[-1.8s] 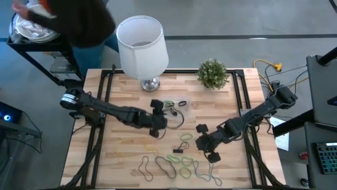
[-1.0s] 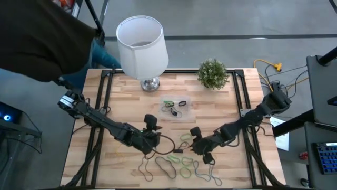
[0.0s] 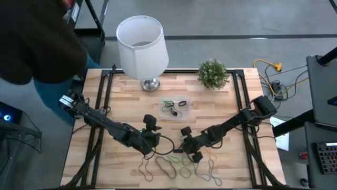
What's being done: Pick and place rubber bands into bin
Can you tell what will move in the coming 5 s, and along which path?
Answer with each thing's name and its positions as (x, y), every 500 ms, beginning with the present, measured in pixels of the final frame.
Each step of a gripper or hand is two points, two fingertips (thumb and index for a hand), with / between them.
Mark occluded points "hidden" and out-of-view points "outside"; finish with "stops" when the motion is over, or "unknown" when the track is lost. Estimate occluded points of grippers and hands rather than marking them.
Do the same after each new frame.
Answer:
thin black rubber band: (184, 146) (184, 145) (181, 140) (174, 118) (176, 108) stops
robot's left gripper: (161, 128)/(161, 132) (161, 127)/(160, 132) (160, 128)/(160, 133) (160, 129)/(160, 133) (160, 130)/(159, 135) (160, 131)/(159, 135) (158, 142)/(157, 147) (162, 153)/(160, 158) (164, 154)/(162, 159) (164, 156)/(162, 160) (163, 157)/(162, 161)
robot's right gripper: (182, 148)/(181, 146) (181, 145)/(181, 145) (179, 134)/(179, 134) (175, 113)/(175, 113) (176, 101)/(176, 101) (179, 103)/(179, 101) (180, 112)/(180, 108) (184, 127)/(184, 123) (190, 135)/(189, 132) (192, 138)/(191, 135) (192, 138)/(191, 135)

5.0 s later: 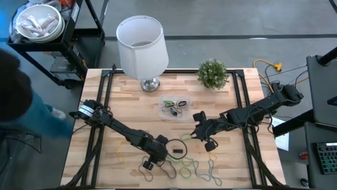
long black rubber band: (166, 167) (166, 167) (167, 159) (168, 150) (169, 140) (169, 123) (173, 108) (173, 109) (172, 110) stops
robot's left gripper: (163, 157)/(162, 161) (162, 157)/(162, 158) (163, 156)/(162, 157) (166, 145)/(166, 145) (167, 130)/(167, 130) (167, 111)/(167, 111) (171, 97)/(171, 97) (172, 98)/(172, 98) (172, 97)/(172, 100) (172, 102)/(172, 106) (167, 113)/(167, 117)

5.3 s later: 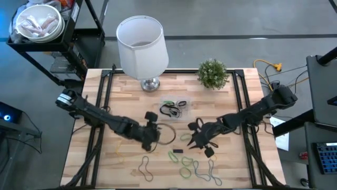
short wide black band: (178, 151) (178, 151) (178, 151) (178, 151) (178, 151) (177, 146) (176, 138) (175, 130) (173, 117) (171, 106) (173, 108)
robot's left gripper: (161, 128)/(161, 131) (155, 138)/(154, 142) stops
robot's right gripper: (188, 148)/(187, 146) (182, 154)/(180, 151) (180, 154)/(178, 149) (180, 153)/(178, 147) (180, 153)/(178, 147) (179, 154)/(177, 148) (179, 151)/(179, 151) (176, 139)/(176, 139) (174, 112)/(174, 112) (175, 106)/(175, 106) (176, 109)/(177, 104)

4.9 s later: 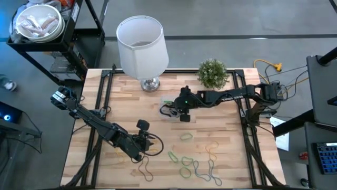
yellow rubber band: (150, 146) (150, 146) (150, 146) (150, 146) (150, 146) (150, 146) (150, 146) (150, 146) (150, 146) (153, 141) (162, 127)
hand with wristwatch: outside outside outside outside outside outside outside outside outside (28, 107)/(33, 108) (15, 145)/(19, 146)
robot's left gripper: (155, 138)/(154, 142) (153, 138)/(152, 142) (148, 143)/(147, 147) (147, 145)/(146, 149) (148, 145)/(146, 149) (147, 144)/(146, 148) (146, 144)/(145, 148) (145, 146)/(145, 146) (147, 144)/(147, 144) (152, 134)/(152, 134) (163, 123)/(163, 123)
robot's right gripper: (176, 108)/(176, 105) (179, 115)/(179, 109) (183, 135)/(180, 130) (190, 152)/(187, 148) (192, 155)/(188, 151) (192, 155)/(189, 151) (193, 155)/(189, 151) stops

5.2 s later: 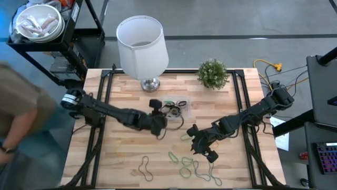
yellow rubber band: (166, 120) (173, 110) stops
robot's left gripper: (166, 113)/(166, 113) (170, 103)/(170, 103) (171, 101)/(171, 102) (168, 103)/(168, 107) (164, 117)/(163, 121) (152, 137)/(151, 141) (148, 144)/(147, 148) stops
robot's right gripper: (193, 154)/(192, 151) (193, 153)/(192, 151) (193, 153)/(192, 151) (193, 153)/(192, 151) (187, 153)/(186, 151) (187, 140)/(187, 138) (188, 139)/(188, 137) (189, 141)/(188, 139) (190, 141)/(190, 140) (189, 141)/(189, 141) (185, 138)/(185, 138)

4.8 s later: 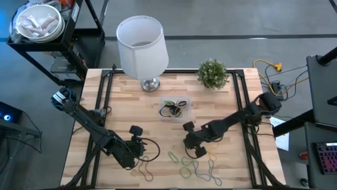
green rubber band: (185, 141) (180, 130) (177, 111) (177, 106) (178, 108) (180, 110) stops
robot's left gripper: (147, 145)/(146, 149) (147, 145)/(146, 149) (147, 144)/(146, 148) (147, 144)/(146, 148) (147, 144)/(146, 148) (145, 148)/(145, 152) (146, 156)/(145, 160) (146, 154)/(145, 158) (146, 155)/(146, 159) (146, 155)/(146, 158) (145, 154)/(145, 154)
robot's right gripper: (186, 142)/(186, 142) (182, 126)/(182, 126) (179, 111)/(179, 111) (180, 104)/(180, 104) (180, 107)/(180, 104) (183, 123)/(182, 120) (184, 131)/(183, 128) (186, 138)/(185, 135) stops

